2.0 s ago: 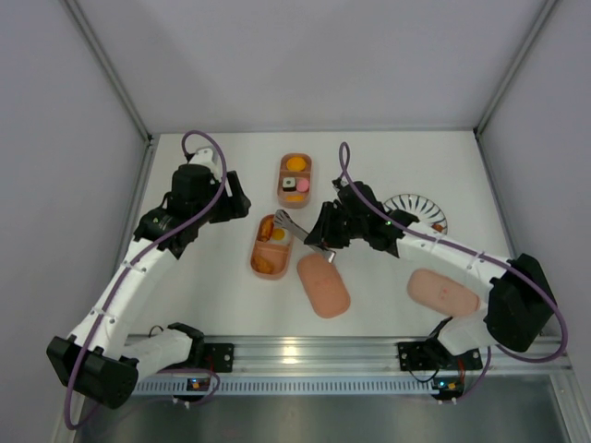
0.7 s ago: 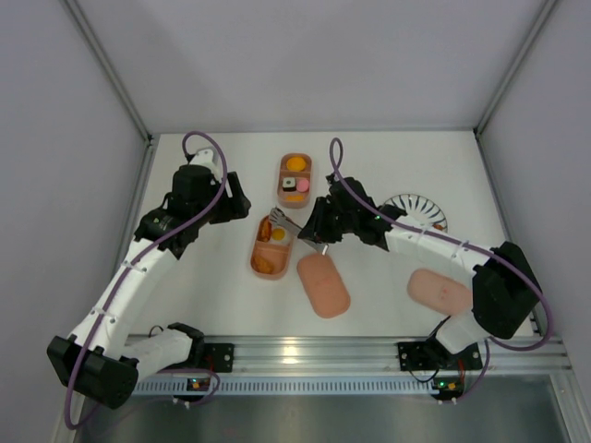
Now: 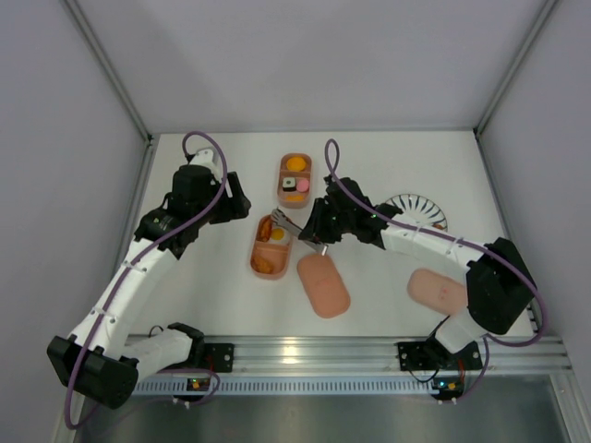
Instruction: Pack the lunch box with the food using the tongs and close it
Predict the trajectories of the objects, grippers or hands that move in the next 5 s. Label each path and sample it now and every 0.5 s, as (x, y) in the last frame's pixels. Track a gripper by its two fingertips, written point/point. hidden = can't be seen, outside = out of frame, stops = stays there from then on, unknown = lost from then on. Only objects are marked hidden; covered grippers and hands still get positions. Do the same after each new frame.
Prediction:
metal tongs: (299, 232) (304, 228) (307, 220) (302, 224) (303, 229) (307, 233) (307, 239) (307, 246) (306, 246) (311, 237) (316, 239)
robot's right gripper: (300, 237)/(305, 238) (304, 233)/(313, 234) (309, 226)/(314, 227) (301, 228)/(305, 228) (304, 235)/(308, 235) (307, 238)/(312, 239) (308, 246)/(313, 246) (307, 256)/(312, 255) (306, 255)/(311, 254) (307, 246)/(313, 245) (314, 246)/(324, 244)

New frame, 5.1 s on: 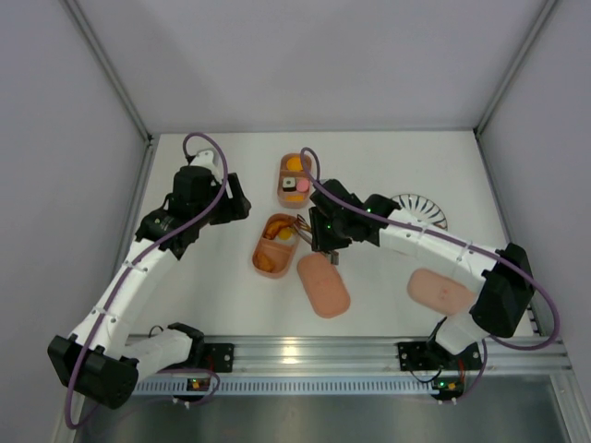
metal tongs: (317, 242) (312, 243) (308, 244) (304, 245) (300, 245) (292, 244) (295, 239) (304, 235) (312, 231) stops
robot's right gripper: (314, 247)/(324, 246) (313, 248)/(322, 247) (306, 253)/(314, 252) (304, 251)/(312, 249) (298, 250)/(306, 248) (292, 250)/(298, 249) (300, 236)/(308, 235) (316, 231)/(325, 231) (314, 235)/(322, 235) (310, 237)/(317, 237) (308, 241)/(314, 240)

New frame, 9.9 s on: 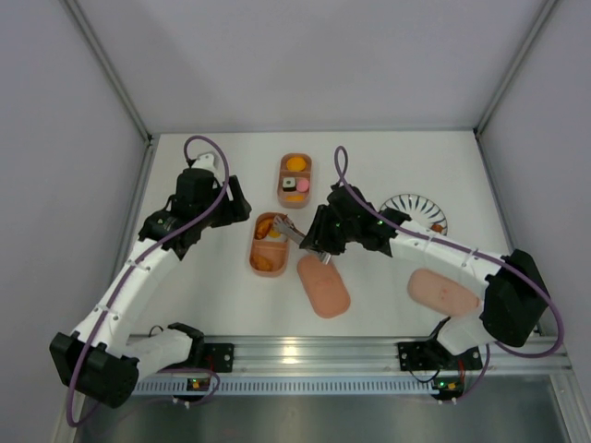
metal tongs: (302, 239) (300, 239) (301, 237) (300, 234) (294, 226) (292, 223) (294, 225) (300, 217) (312, 208) (321, 199) (319, 195)
orange toy shrimp: (267, 226) (267, 226) (267, 226) (267, 222) (265, 220) (264, 219) (264, 217) (267, 209) (279, 197) (289, 188) (288, 187)
robot's right gripper: (302, 246)/(310, 249) (298, 245)/(307, 249) (299, 242)/(307, 246) (298, 238)/(305, 242) (293, 231)/(299, 234) (293, 228)/(299, 232) (294, 232)/(298, 234) (300, 223)/(304, 225) (314, 214)/(318, 217) (325, 205)/(329, 208) (319, 199)/(323, 203)

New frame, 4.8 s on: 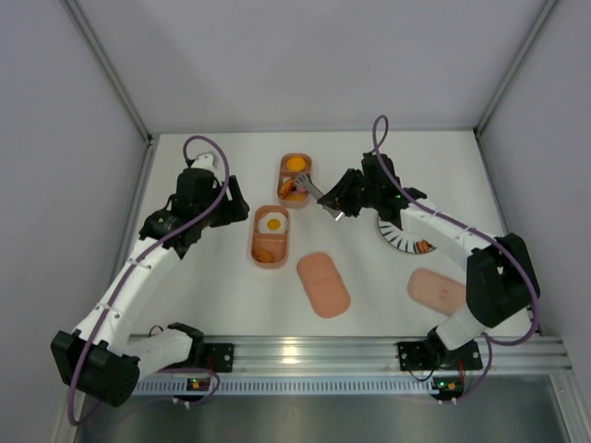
metal tongs: (319, 196) (319, 194) (328, 194) (334, 188) (333, 189) (330, 189) (321, 189) (313, 192) (304, 196) (309, 189) (320, 187)
orange toy shrimp: (287, 187) (289, 187) (297, 186) (305, 183) (304, 185) (303, 186) (302, 187) (302, 186) stops
robot's right gripper: (320, 202)/(324, 205) (321, 199)/(324, 202) (327, 200)/(332, 203) (334, 195)/(338, 197) (332, 197)/(337, 199) (328, 196)/(333, 197) (319, 196)/(327, 198) (313, 199)/(321, 200) (302, 205)/(310, 206) (307, 197)/(315, 198) (337, 191)/(343, 192)

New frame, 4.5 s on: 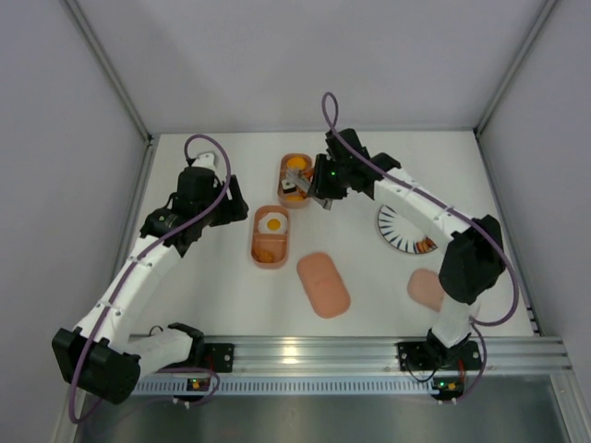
metal tongs: (309, 188) (321, 186) (332, 184) (333, 182) (327, 178) (321, 175) (330, 171) (328, 172) (325, 177) (322, 180) (313, 183)
robot's right gripper: (309, 195)/(317, 196) (338, 191)/(343, 192) (337, 193)/(342, 194) (331, 187)/(336, 188) (323, 182)/(327, 183) (318, 182)/(323, 183) (328, 179)/(333, 179) (326, 180)/(331, 181) (322, 186)/(327, 186) (319, 188)/(324, 189) (311, 191)/(316, 191)

